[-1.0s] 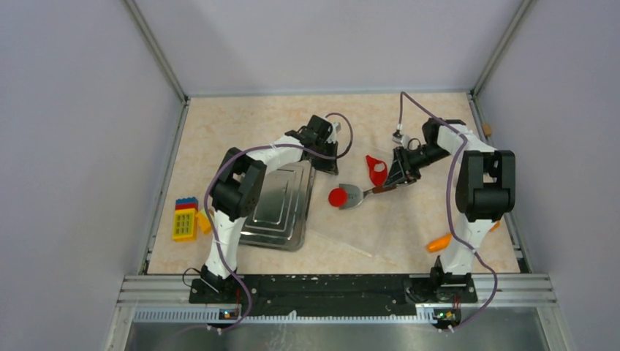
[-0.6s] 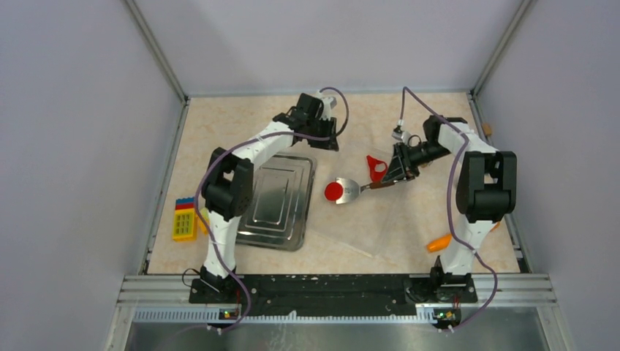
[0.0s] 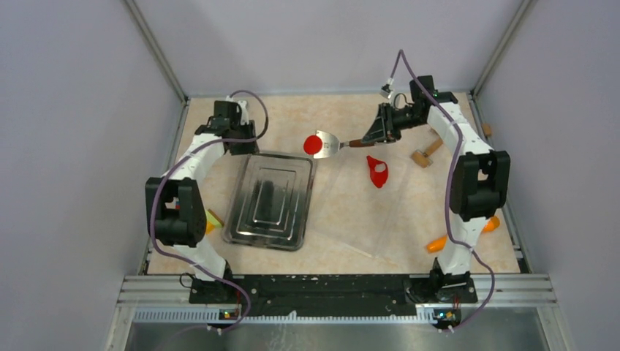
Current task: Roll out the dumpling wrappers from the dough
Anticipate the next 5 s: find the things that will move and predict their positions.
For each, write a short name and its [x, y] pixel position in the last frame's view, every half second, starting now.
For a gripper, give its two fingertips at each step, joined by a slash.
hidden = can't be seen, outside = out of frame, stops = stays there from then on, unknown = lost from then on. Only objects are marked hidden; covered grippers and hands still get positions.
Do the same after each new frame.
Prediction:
red dough disc: [312, 144] [291, 147] [272, 158] [262, 168] [262, 174] [266, 175] stops
metal spatula with wooden handle: [350, 143] [325, 144] [303, 153] [292, 162] [290, 167] [298, 168] [306, 164] [325, 152] [387, 176] [448, 201] [441, 201]
robot's left gripper: [250, 151]/[259, 150] [230, 170]/[237, 169] [233, 192]/[240, 189] [239, 204]/[245, 200] [240, 203]/[246, 199] [242, 193]/[248, 190] [244, 193]/[250, 189] [244, 186]/[250, 183] [262, 160]/[268, 160] [279, 158]/[285, 159] [278, 164]/[284, 165]
robot's right gripper: [362, 143]/[364, 145] [332, 141]/[335, 142] [313, 150]/[316, 151] [300, 159]/[304, 161] [301, 166]/[305, 167] [306, 164]/[311, 165] [315, 161]/[320, 161] [335, 148]/[339, 149] [446, 141]/[449, 143] [465, 200]/[469, 201] [455, 203]/[459, 205]

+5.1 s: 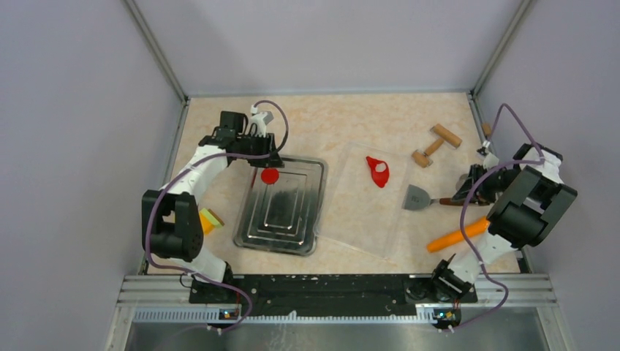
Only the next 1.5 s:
robot's left gripper: [277, 164]/[284, 165] [262, 163]/[278, 163] [238, 124]/[262, 124] [205, 94]/[235, 96]
robot's right gripper: [452, 202]/[457, 205] [464, 194]/[490, 197] [435, 135]/[463, 130] [435, 75]/[469, 72]

